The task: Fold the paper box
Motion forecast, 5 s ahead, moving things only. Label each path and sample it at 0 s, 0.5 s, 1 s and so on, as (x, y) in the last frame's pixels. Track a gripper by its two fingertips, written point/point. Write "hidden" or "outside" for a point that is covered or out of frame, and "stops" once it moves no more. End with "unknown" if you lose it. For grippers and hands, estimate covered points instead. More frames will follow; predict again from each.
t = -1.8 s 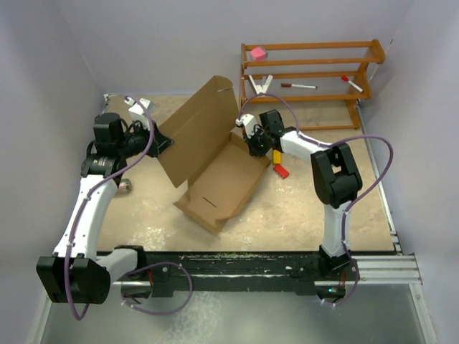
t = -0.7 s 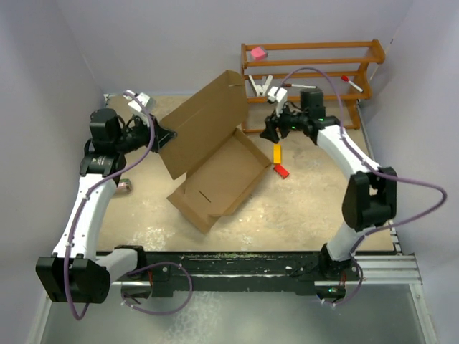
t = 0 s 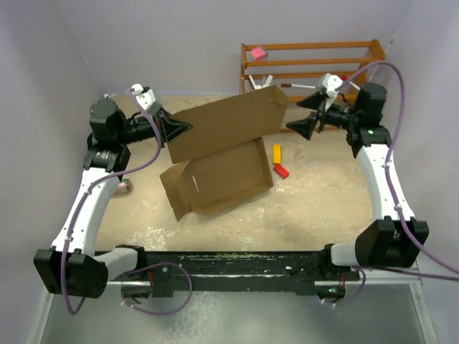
brown cardboard box: (222, 150) (226, 152) (229, 153) (229, 152) (229, 152) (231, 145) (234, 138) (235, 136) stops
robot's left gripper: (192, 125)/(192, 125) (198, 126)/(198, 126) (201, 126)/(201, 126) (203, 126)/(203, 126) (204, 126)/(204, 126) (202, 120)/(203, 124) (168, 118)/(184, 129) (160, 153)/(174, 151) (174, 129)/(175, 129) (188, 122)/(188, 122) (203, 131)/(203, 131)
robot's right gripper: (287, 124)/(297, 103) (290, 128)/(299, 105) (286, 122)/(294, 93) (280, 120)/(284, 100) (280, 118)/(282, 110) (281, 116)/(281, 116) (289, 115)/(289, 115) stops

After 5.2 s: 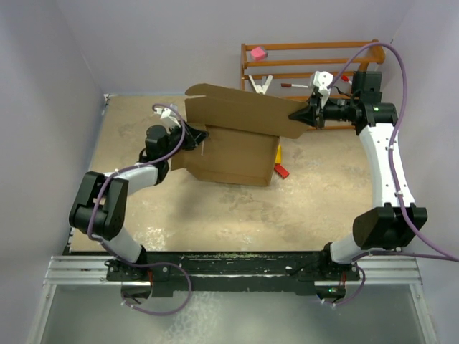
brown cardboard box: (235, 134) (236, 133) (236, 137) (236, 137) (238, 138) (240, 142) (242, 147) (243, 151) (241, 153) (236, 152) (241, 148)
robot's left gripper: (207, 133)/(208, 133) (207, 131)/(208, 131) (172, 140)/(176, 139) (168, 155)/(179, 153) (179, 152)/(179, 152) (188, 149)/(188, 149) (197, 155)/(198, 156) (195, 159)/(201, 159) (166, 145)/(173, 142) (163, 158)/(167, 155) (169, 157)/(174, 155)
robot's right gripper: (289, 115)/(289, 115) (288, 116)/(288, 116) (289, 116)/(289, 116) (288, 117)/(288, 117) (288, 118)/(288, 118) (285, 121)/(285, 121) (281, 126)/(281, 126) (282, 129)/(282, 129) (281, 131)/(281, 131) (280, 130)/(280, 130) (288, 122)/(288, 122)

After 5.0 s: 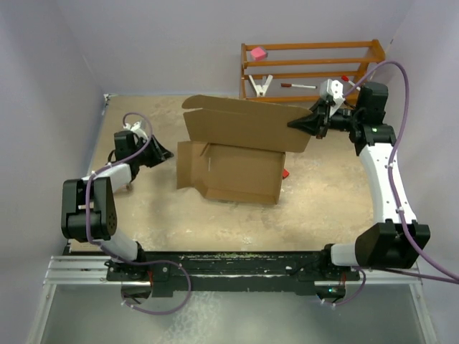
brown cardboard box: (240, 148) (245, 149) (250, 148) (252, 150) (252, 151) (252, 154) (251, 157) (251, 159) stops
robot's left gripper: (168, 157)/(173, 154) (193, 166)/(197, 166) (201, 166)/(207, 167) (206, 167)/(213, 168) (207, 170)/(215, 170) (210, 171)/(217, 169) (213, 173)/(221, 171) (214, 174)/(221, 170) (214, 179)/(222, 176) (216, 180)/(226, 178) (214, 180)/(224, 180)

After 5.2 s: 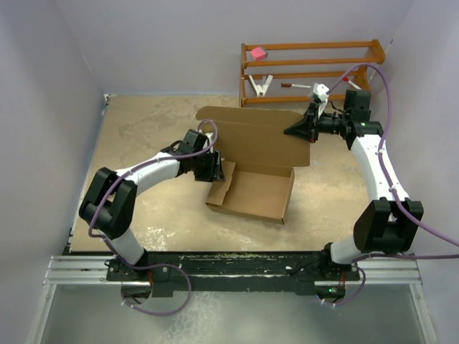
robot's left gripper: (214, 180)/(225, 180) (211, 182)/(223, 182) (212, 182)/(223, 183) (208, 184)/(221, 182) (215, 183)/(225, 179) (217, 185)/(226, 180) (213, 191)/(222, 187) (215, 190)/(219, 190) (211, 190)/(215, 190) (212, 188)/(212, 188) (205, 186)/(208, 187)

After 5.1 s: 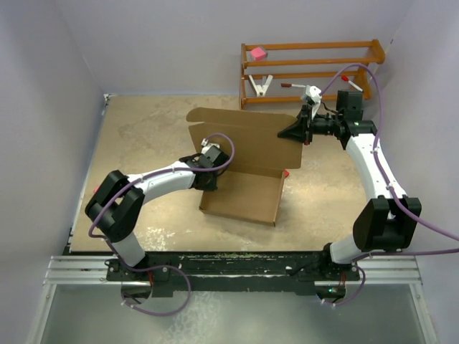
brown cardboard box: (244, 163) (244, 163) (244, 163) (244, 163) (244, 164) (243, 166) (243, 166) (243, 166) (242, 166) (235, 164) (234, 168)
robot's left gripper: (205, 186)/(208, 186) (205, 182)/(213, 183) (201, 183)/(213, 183) (170, 134)/(192, 138) (178, 120)/(189, 130) (195, 124)/(203, 137) (198, 128)/(205, 141) (197, 129)/(205, 142) (201, 135)/(202, 136) (193, 133)/(193, 133) (188, 141)/(188, 141)

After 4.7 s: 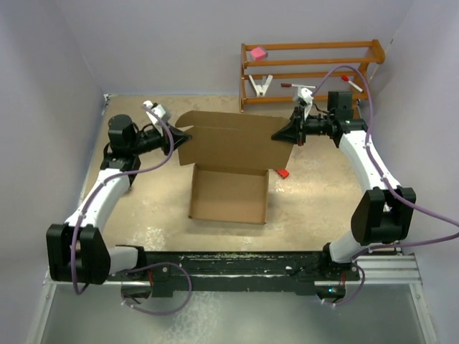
brown cardboard box: (233, 164) (234, 169) (235, 172) (235, 174) (235, 176) (235, 174) (235, 172) (235, 170) (234, 167) (234, 156) (234, 148)
robot's left gripper: (190, 135)/(190, 135) (188, 142)/(188, 142) (190, 144)/(190, 144) (190, 145)/(190, 145) (190, 145)/(190, 145) (190, 145)/(190, 145) (190, 145)/(190, 145) (191, 138)/(191, 138) (189, 136)/(189, 136) (187, 124)/(187, 125) (186, 122)/(186, 122)
robot's right gripper: (273, 136)/(273, 136) (274, 138)/(274, 138) (275, 141)/(275, 141) (275, 142)/(275, 142) (275, 144)/(275, 144) (275, 141)/(275, 141) (274, 143)/(274, 143) (274, 129)/(274, 129) (274, 138)/(274, 138) (273, 123)/(273, 123) (267, 113)/(267, 113)

